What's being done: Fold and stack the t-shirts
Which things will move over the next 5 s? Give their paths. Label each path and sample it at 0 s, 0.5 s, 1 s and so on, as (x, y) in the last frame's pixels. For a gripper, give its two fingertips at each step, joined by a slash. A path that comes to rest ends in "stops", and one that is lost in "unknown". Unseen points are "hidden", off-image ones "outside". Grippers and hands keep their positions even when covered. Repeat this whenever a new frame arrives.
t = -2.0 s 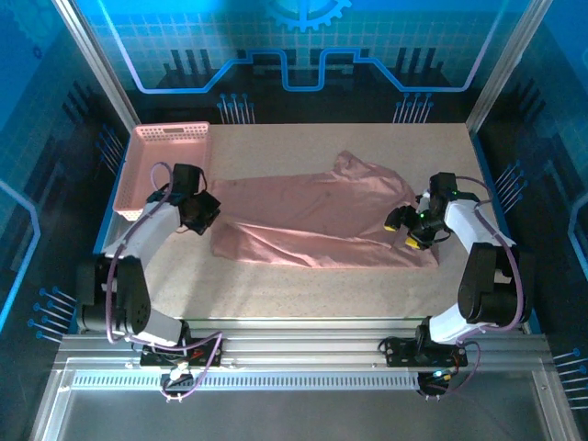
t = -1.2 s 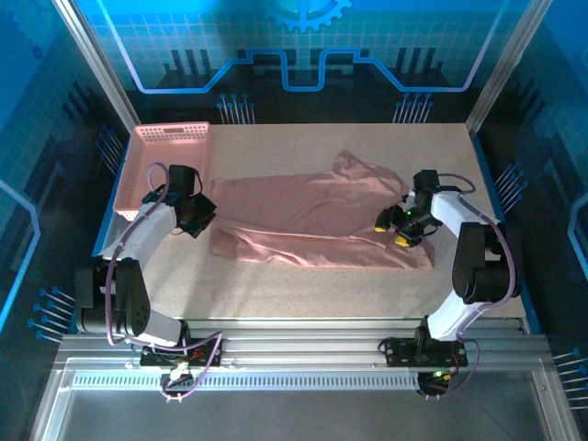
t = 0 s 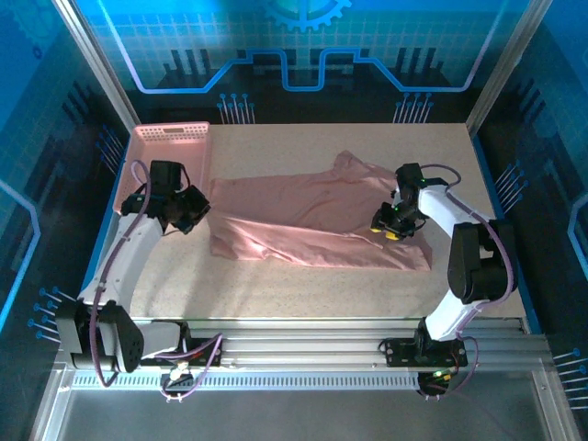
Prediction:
robot's left gripper: (205, 210)/(205, 210) (206, 217)/(206, 217) (206, 217)/(206, 217) (205, 218)/(206, 218) (197, 227)/(197, 227) (207, 226)/(207, 226) (205, 227)/(214, 219) (216, 221)/(235, 206) (226, 255)/(236, 245) (216, 264)/(227, 255) (214, 266)/(224, 256)
robot's right gripper: (375, 230)/(386, 235) (370, 240)/(384, 246) (370, 243)/(380, 247) (378, 235)/(379, 235) (381, 226)/(382, 226) (374, 216)/(374, 216) (357, 200)/(357, 201) (337, 195)/(354, 198) (380, 239)/(399, 246) (397, 245)/(412, 252) (403, 247)/(420, 256)

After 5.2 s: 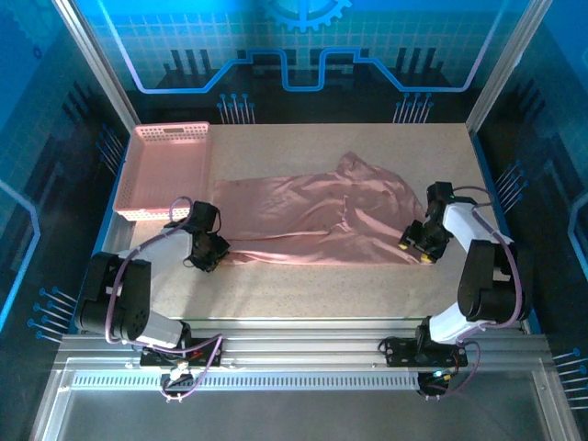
robot's left gripper: (219, 262)/(223, 258) (215, 259)/(216, 258) (205, 271)/(214, 265) (223, 243)/(234, 232) (240, 247)/(246, 236) (247, 229)/(253, 218) (247, 226)/(255, 210) (262, 245)/(269, 226) (264, 232)/(272, 213) (265, 206)/(274, 189) (251, 200)/(263, 184)
robot's right gripper: (405, 247)/(421, 257) (414, 258)/(415, 259) (412, 258)/(421, 264) (394, 244)/(420, 258) (371, 251)/(397, 260) (369, 245)/(396, 253) (367, 243)/(394, 251) (365, 241)/(393, 249) (365, 241)/(393, 249) (361, 237)/(389, 245) (356, 239)/(383, 247)

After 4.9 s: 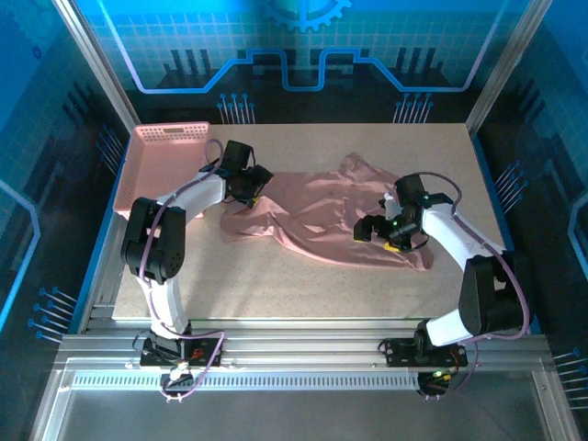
pink t-shirt: (330, 212) (330, 212) (330, 212) (330, 212) (329, 213) (327, 221) (322, 237) stops
robot's left gripper: (257, 197)/(268, 181) (240, 214)/(252, 198) (242, 205)/(253, 189) (238, 186)/(250, 169) (240, 229)/(248, 220) (222, 260)/(229, 253) (209, 287)/(220, 276) (231, 207)/(249, 192) (265, 189)/(282, 179) (257, 204)/(275, 195) (240, 215)/(257, 204)
robot's right gripper: (357, 239)/(384, 247) (355, 238)/(382, 245) (355, 237)/(382, 245) (355, 238)/(382, 245) (369, 242)/(395, 252) (385, 251)/(408, 258) (387, 270)/(412, 277) (357, 227)/(388, 232) (358, 184)/(382, 187) (366, 166)/(384, 169) (369, 179)/(384, 180)

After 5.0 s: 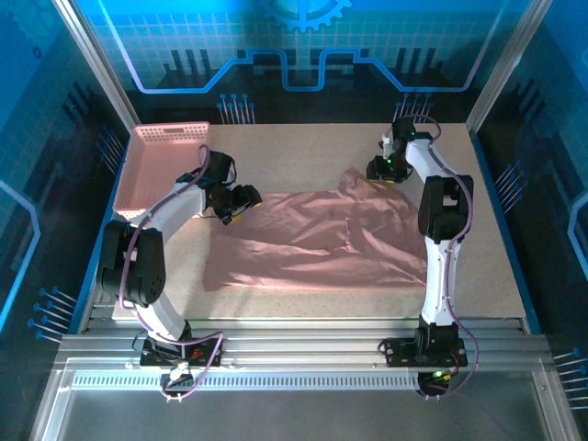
robot's left gripper: (240, 215)/(257, 204) (232, 223)/(248, 211) (230, 231)/(243, 222) (226, 239)/(237, 232) (227, 244)/(239, 234) (233, 200)/(249, 187) (239, 193)/(256, 182) (237, 204)/(254, 193) (235, 207)/(252, 196) stops
robot's right gripper: (369, 179)/(384, 180) (374, 184)/(381, 185) (379, 175)/(380, 175) (385, 176)/(386, 177) (383, 237)/(390, 239) (388, 209)/(403, 217) (390, 198)/(402, 204) (398, 204)/(410, 212) (397, 212)/(409, 220) (397, 212)/(408, 220) (402, 208)/(402, 209)

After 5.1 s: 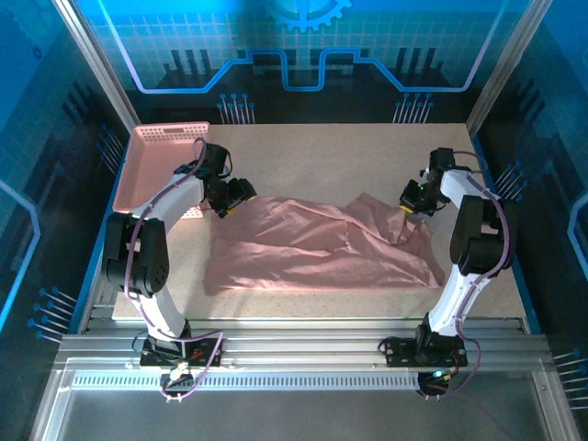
robot's left gripper: (234, 209)/(251, 198) (229, 188)/(245, 176) (222, 198)/(237, 190) (212, 205)/(227, 198) (214, 207)/(225, 202) (219, 202)/(221, 201) (220, 196)/(222, 195) (213, 197)/(225, 191) (217, 191)/(230, 185) (219, 197)/(224, 194) (220, 191)/(220, 191)
robot's right gripper: (402, 206)/(403, 207) (406, 189)/(407, 190) (406, 197)/(407, 197) (405, 199)/(405, 200) (404, 200)/(404, 201) (405, 194)/(405, 194) (406, 166)/(406, 166) (404, 160)/(404, 160) (401, 164)/(401, 164) (402, 167)/(402, 167) (403, 161)/(403, 161)

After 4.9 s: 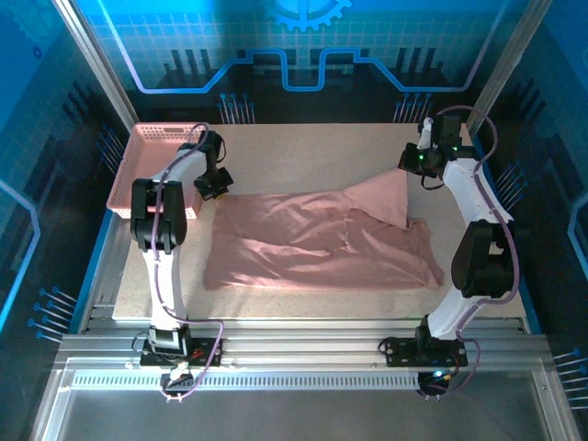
pink t-shirt: (322, 238) (322, 232) (322, 237) (322, 249) stops
robot's left gripper: (220, 195)/(221, 195) (217, 172)/(218, 172) (217, 181)/(218, 181) (216, 210)/(216, 210) (212, 228)/(213, 228) (210, 234)/(210, 234) (209, 233)/(221, 226) (289, 192)/(309, 188) (359, 228)/(374, 230) (338, 229)/(352, 230) (323, 229)/(337, 230)
robot's right gripper: (403, 162)/(403, 162) (404, 154)/(404, 154) (412, 164)/(413, 164) (421, 212)/(421, 212) (414, 254)/(415, 254) (422, 261)/(422, 261) (415, 253)/(429, 264) (397, 241)/(420, 259) (397, 238)/(419, 257) (387, 237)/(401, 246) (377, 229)/(387, 233)

